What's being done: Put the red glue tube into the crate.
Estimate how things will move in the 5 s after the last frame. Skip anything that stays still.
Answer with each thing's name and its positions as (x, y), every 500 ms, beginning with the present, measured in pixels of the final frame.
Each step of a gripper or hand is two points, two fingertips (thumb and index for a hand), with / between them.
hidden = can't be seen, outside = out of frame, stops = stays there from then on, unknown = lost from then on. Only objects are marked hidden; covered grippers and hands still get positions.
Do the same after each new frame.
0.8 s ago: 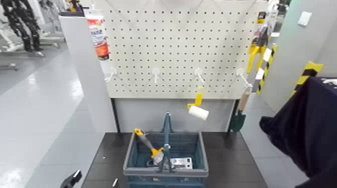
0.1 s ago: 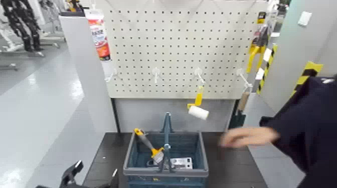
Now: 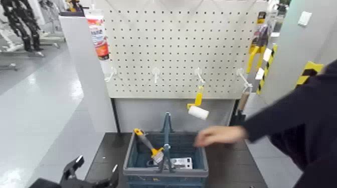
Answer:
red and white glue tube: (100, 40) (101, 43) (99, 42) (100, 40) (100, 41) (99, 42) (99, 42) (99, 41) (102, 40) (103, 38) (110, 32)
yellow and gray paintbrush: (154, 150) (154, 150) (164, 155) stops
human hand: (203, 144)/(194, 144) (166, 153)/(163, 158) (173, 158)/(171, 158) (206, 145)/(201, 142) (257, 160)/(256, 159) (307, 174)/(311, 177) (330, 175)/(335, 178) (330, 168)/(336, 171) (327, 167)/(335, 170) stops
robot's left gripper: (83, 160)/(117, 169) (79, 136)/(111, 145) (73, 112)/(102, 120) (71, 89)/(98, 98) (69, 72)/(94, 81) (74, 58)/(96, 68) (83, 52)/(102, 62) (94, 46)/(111, 56) (107, 43)/(114, 48) (108, 41)/(110, 42) (112, 26)/(113, 27)
robot's right gripper: outside outside outside/(245, 186) outside/(243, 185) outside/(242, 184) outside/(240, 183) outside/(238, 182) stops

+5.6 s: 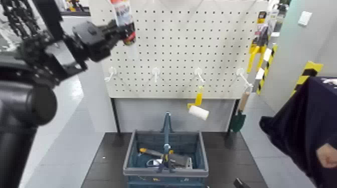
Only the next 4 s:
red and white glue tube: (125, 22) (136, 79) (139, 117) (139, 138) (139, 140) (136, 165) stops
human hand: (326, 166)/(334, 169) (329, 167)/(336, 170) (331, 168)/(336, 171) (332, 170)/(336, 173) (332, 172)/(336, 175) (331, 174)/(336, 177) (322, 173)/(329, 177) (220, 127)/(219, 120) (160, 142)/(151, 137)
robot's left gripper: (130, 24)/(132, 26) (142, 80)/(144, 81) (143, 121)/(144, 122) (143, 137)/(144, 137) (142, 138)/(145, 139) (136, 137)/(147, 142) (129, 135)/(145, 143) (96, 145)/(126, 154) (83, 176)/(117, 185)
robot's right gripper: outside/(236, 182) outside/(235, 182) outside/(235, 182) outside/(235, 182) outside/(236, 182) outside/(236, 182) outside/(237, 182) outside/(239, 184) outside/(246, 186)

